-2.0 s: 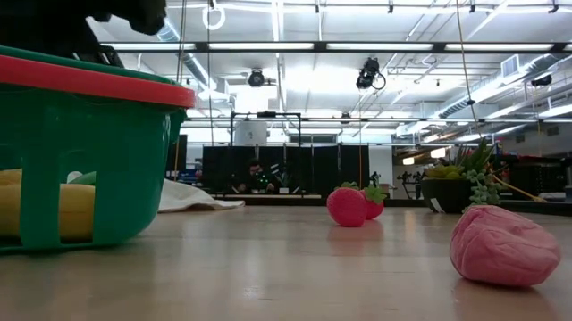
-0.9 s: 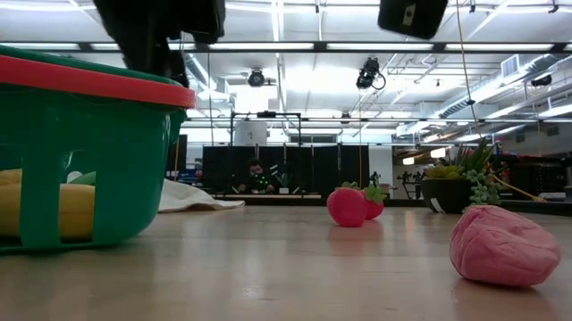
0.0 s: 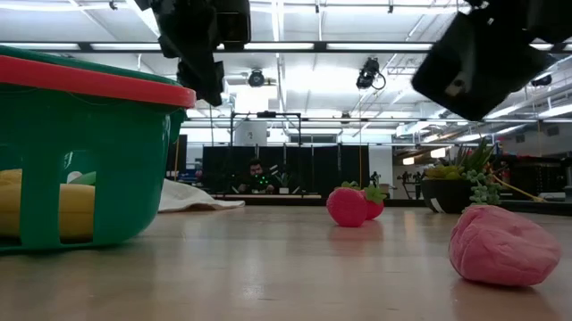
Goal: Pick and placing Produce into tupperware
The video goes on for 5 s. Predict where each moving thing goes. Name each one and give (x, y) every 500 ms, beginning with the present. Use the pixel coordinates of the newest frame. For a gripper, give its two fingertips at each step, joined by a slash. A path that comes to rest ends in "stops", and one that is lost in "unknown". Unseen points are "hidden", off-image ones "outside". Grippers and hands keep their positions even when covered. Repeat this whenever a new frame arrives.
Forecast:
pink plush produce: (504, 246) (504, 246) (512, 244) (517, 241) (414, 187) (284, 119) (155, 52) hidden (112, 185) hidden hidden
robot's left gripper: (218, 104)/(213, 82) (216, 105)/(212, 84) (218, 105)/(213, 84) (218, 105)/(213, 84) (214, 70)/(214, 47) (209, 8)/outside (190, 15)/(197, 9) (189, 18)/(196, 13) (189, 18)/(197, 13) (205, 16)/(212, 7) (262, 71)/(262, 65)
robot's right gripper: (537, 32)/(472, 95) (464, 176)/(412, 192) (553, 225)/(477, 232) (524, 248)/(484, 247) (358, 76)/(357, 79) outside (124, 9)/(125, 15) (114, 109)/(115, 112) (108, 92)/(110, 107) outside/(170, 10) outside

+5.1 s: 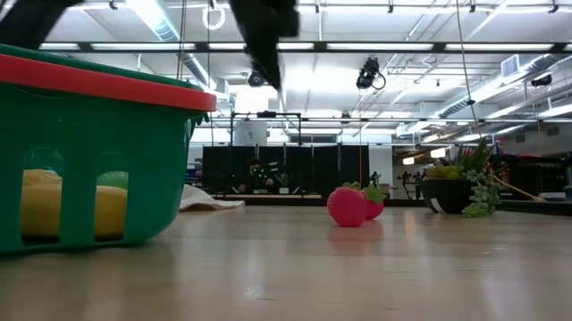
small yellow produce piece: hidden hidden hidden hidden hidden hidden hidden (300, 151) (237, 42) (198, 3) hidden
robot's left gripper: (280, 89)/(280, 83) (320, 169)/(318, 168) (351, 167)/(350, 164) (354, 191)/(355, 188) (348, 197)/(352, 194) (352, 213)/(357, 211) (348, 216)/(351, 215) (324, 160)/(324, 160) (263, 3)/(263, 2) (147, 37)/(147, 36) (83, 120)/(83, 114)

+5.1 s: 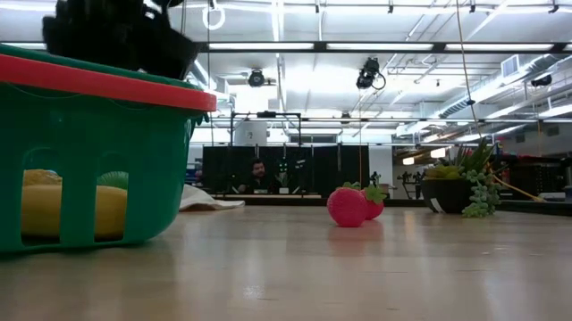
robot's left gripper: (68, 136)/(68, 129) (92, 145)/(91, 128) (220, 31)/(221, 7) outside outside outside outside outside outside outside outside
robot's right gripper: outside outside (361, 28)/(363, 37) (372, 108)/(380, 118) (360, 138)/(374, 147) (372, 159)/(382, 164) (362, 162)/(368, 165) (362, 162)/(369, 165) (364, 162)/(371, 164) (371, 161)/(374, 161) (388, 180)/(389, 176)

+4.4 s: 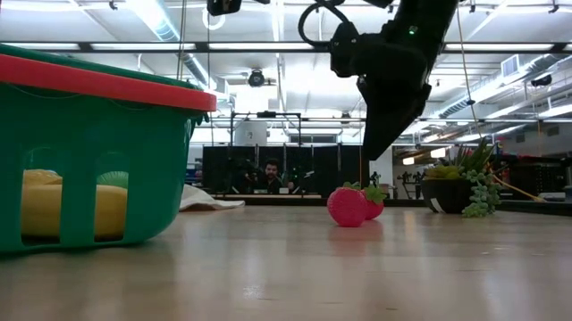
robot's right gripper: (365, 159)/(370, 159) (380, 168)/(382, 166) (375, 180)/(377, 177) (374, 180)/(376, 177) (373, 180)/(375, 177) (373, 182)/(376, 178) (376, 189)/(378, 184) (374, 188)/(375, 187) (379, 187)/(379, 187) (381, 171)/(379, 171) (392, 176)/(381, 169)

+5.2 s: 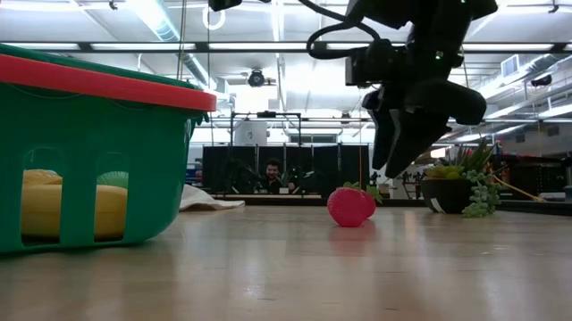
red toy strawberry: (361, 203) (361, 203) (361, 203) (361, 203) (361, 203) (361, 203) (359, 203) (358, 197) (318, 81) hidden hidden
robot's left gripper: outside outside outside outside outside outside outside outside (268, 1)/outside (211, 14)/outside (192, 15)/outside
robot's right gripper: (387, 177)/(375, 168) (375, 177)/(367, 171) (371, 176)/(363, 171) (371, 193)/(365, 185) (394, 211)/(386, 202) (381, 205)/(375, 197) (379, 202)/(378, 200) (378, 201)/(378, 200) (352, 119)/(352, 119) outside outside

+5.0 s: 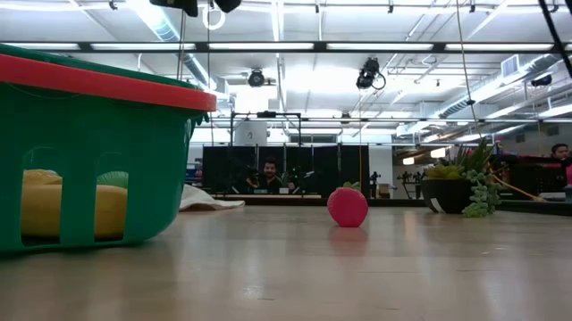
red toy strawberry: (347, 206) (347, 206) (347, 206) (347, 206) (347, 206) (347, 206) (347, 206) (347, 206) (347, 206) (339, 206) (327, 207)
robot's left gripper: (192, 15)/outside (193, 14)/outside (194, 14)/outside (211, 10)/outside (296, 67)/(314, 46) (333, 159)/(356, 146) (337, 170)/(360, 159) (342, 189)/(365, 180) (344, 188)/(363, 180) (351, 202)/(364, 198) (359, 206)/(364, 204)
robot's right gripper: outside (108, 101)/(108, 101) (97, 93)/(104, 99) outside outside outside stops

